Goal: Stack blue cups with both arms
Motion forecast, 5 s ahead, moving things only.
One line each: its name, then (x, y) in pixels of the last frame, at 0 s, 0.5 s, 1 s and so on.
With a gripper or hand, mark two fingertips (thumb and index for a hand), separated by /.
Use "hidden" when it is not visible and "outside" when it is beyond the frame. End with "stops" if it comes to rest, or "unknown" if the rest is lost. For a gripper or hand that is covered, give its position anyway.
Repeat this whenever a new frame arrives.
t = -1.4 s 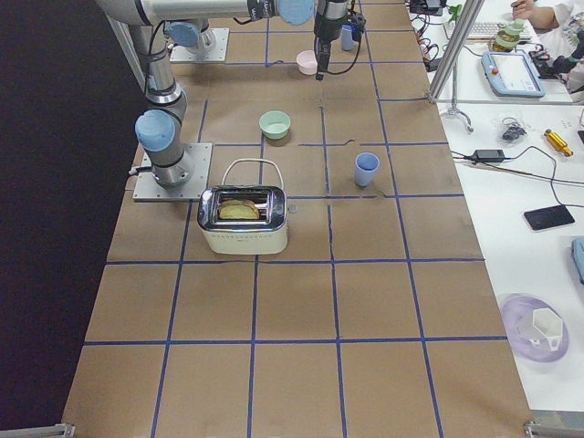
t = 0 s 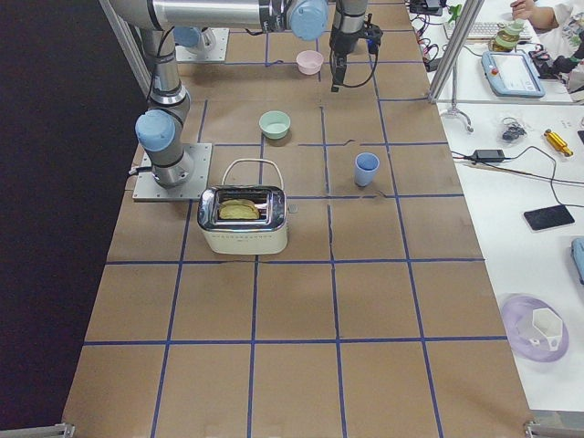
blue cup: (366, 170) (366, 170) (366, 170) (366, 170) (366, 170) (366, 170) (363, 148) (361, 126) (357, 119) (356, 113) (357, 106)
blue cup: hidden hidden (349, 36) (349, 36) (349, 36) (349, 36) (351, 54) (354, 71) (352, 82) (350, 87) (350, 87)
right gripper: (335, 91)/(335, 80) (367, 124)/(365, 112) (383, 154)/(379, 140) (381, 170)/(377, 156) (374, 175)/(371, 163) (368, 180)/(366, 169) (366, 155)/(365, 147) (365, 131)/(364, 125) (362, 123)/(361, 116) (360, 116)/(359, 110) (361, 109)/(360, 103)
left gripper: outside outside (351, 21)/(351, 14) (351, 25)/(351, 18) (351, 32)/(351, 26) (350, 40)/(350, 34) (353, 58)/(353, 52) (356, 75)/(356, 70) (354, 85)/(354, 79) (351, 90)/(351, 83) outside

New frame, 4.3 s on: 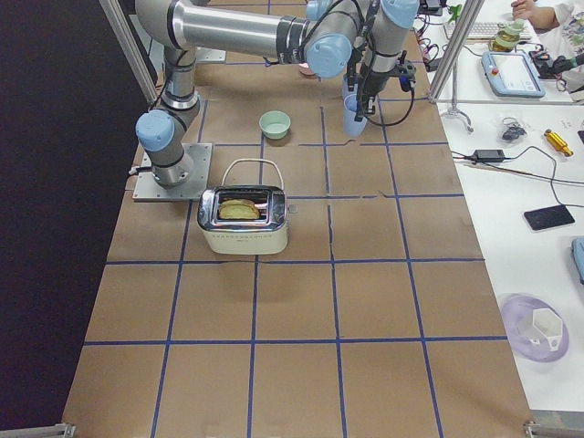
blue cup: (355, 116) (357, 109) (358, 102) (362, 82) (360, 75) (357, 71) (355, 70) (356, 75) stops
right gripper: (360, 120)/(359, 113) (361, 112)/(360, 106) (362, 105)/(361, 100) (364, 84)/(364, 79) (361, 76)/(361, 70) (356, 71)/(357, 66) (354, 69)/(355, 64) (355, 72)/(356, 65) (353, 68)/(353, 58) (337, 75)/(337, 65) (321, 83)/(322, 72)
human hand: (516, 5)/(512, 5) (516, 5)/(512, 5) (516, 5)/(513, 5) (516, 5)/(513, 5) (517, 5)/(514, 4) (518, 5)/(515, 4) (520, 6)/(517, 7) (522, 11)/(518, 16) (518, 13)/(513, 18) (519, 11)/(514, 13) (519, 10)/(514, 8)

